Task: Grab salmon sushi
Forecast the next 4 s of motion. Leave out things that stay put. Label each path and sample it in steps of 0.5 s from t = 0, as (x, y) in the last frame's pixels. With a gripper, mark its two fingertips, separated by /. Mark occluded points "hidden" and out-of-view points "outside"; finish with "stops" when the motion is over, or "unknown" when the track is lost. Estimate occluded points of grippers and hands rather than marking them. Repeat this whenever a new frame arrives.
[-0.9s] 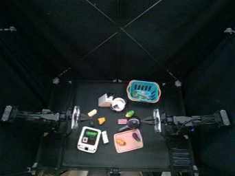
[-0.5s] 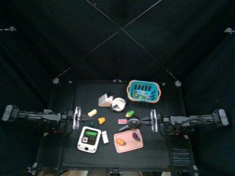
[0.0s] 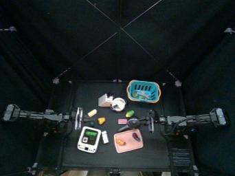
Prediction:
robot's right gripper: (137, 121)/(137, 121) (133, 125)/(133, 125) (130, 127)/(130, 127) (126, 126)/(127, 124) (123, 127)/(124, 119) (121, 125)/(123, 117) (121, 125)/(122, 118) (120, 124)/(121, 118) (118, 123)/(120, 116)

